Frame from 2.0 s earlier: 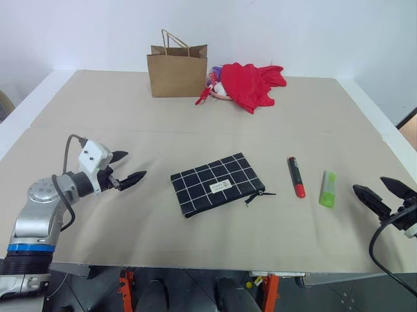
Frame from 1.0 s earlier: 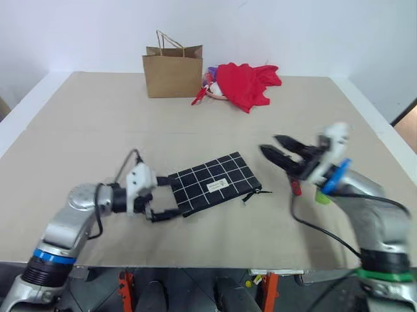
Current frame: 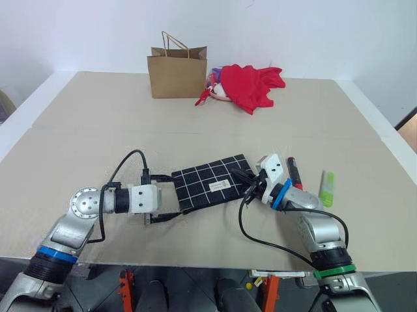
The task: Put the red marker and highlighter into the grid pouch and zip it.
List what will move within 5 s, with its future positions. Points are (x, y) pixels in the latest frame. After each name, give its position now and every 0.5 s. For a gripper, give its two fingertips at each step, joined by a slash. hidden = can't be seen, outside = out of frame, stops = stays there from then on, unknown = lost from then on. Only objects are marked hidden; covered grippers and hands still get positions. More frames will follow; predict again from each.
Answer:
black grid pouch: (218, 184) (219, 184) (220, 181) (221, 180) (221, 180) (222, 179) (223, 178) (228, 179) (235, 171) (237, 170) (233, 176)
left gripper: (182, 179)/(182, 213) (186, 182)/(187, 216) (195, 189)/(195, 206) (195, 191)/(195, 199) (194, 189)/(194, 194) (194, 187)/(193, 191) (194, 186)/(193, 190) (203, 184)/(201, 188) (210, 180)/(209, 184) stops
right gripper: (230, 171)/(233, 169) (228, 172)/(231, 170) (227, 173)/(230, 171) (237, 180)/(245, 171) (251, 189)/(265, 172) (261, 198)/(278, 174) (265, 190)/(267, 187) (231, 189)/(232, 186) (195, 177)/(196, 174) (221, 165)/(228, 159) (272, 164)/(289, 156)

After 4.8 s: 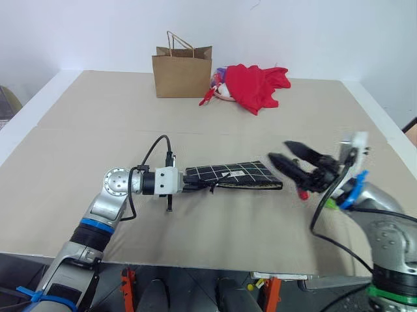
black grid pouch: (233, 176) (232, 176) (233, 177) (234, 178) (235, 183) (238, 183) stops
red and black marker: (296, 177) (295, 178) (283, 167) (273, 167) (271, 194) (261, 192) (252, 188) (249, 186) hidden hidden hidden
green highlighter: (328, 189) hidden hidden (328, 189) hidden hidden (328, 189) (333, 191) (319, 190) (290, 187) (274, 187)
right gripper: (268, 154)/(284, 142) (276, 178)/(296, 177) (273, 171)/(285, 166) (270, 174)/(274, 164) (267, 200)/(270, 188) (255, 199)/(258, 186) (286, 180)/(296, 170) (315, 181)/(332, 177) (305, 191)/(319, 185) (283, 193)/(289, 180) (270, 196)/(272, 179)

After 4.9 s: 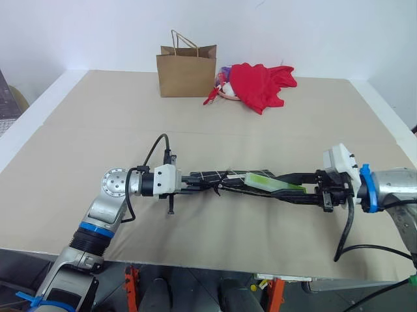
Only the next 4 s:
green highlighter: (274, 185) (274, 195) (268, 196) (260, 192) (251, 187) hidden hidden hidden hidden
right gripper: (270, 194)/(272, 177) (271, 203)/(272, 187) (266, 209)/(266, 187) (257, 212)/(255, 180) (248, 214)/(244, 172) (221, 195)/(221, 165) (217, 189)/(218, 175) (246, 189)/(247, 186) (288, 189)/(288, 186)

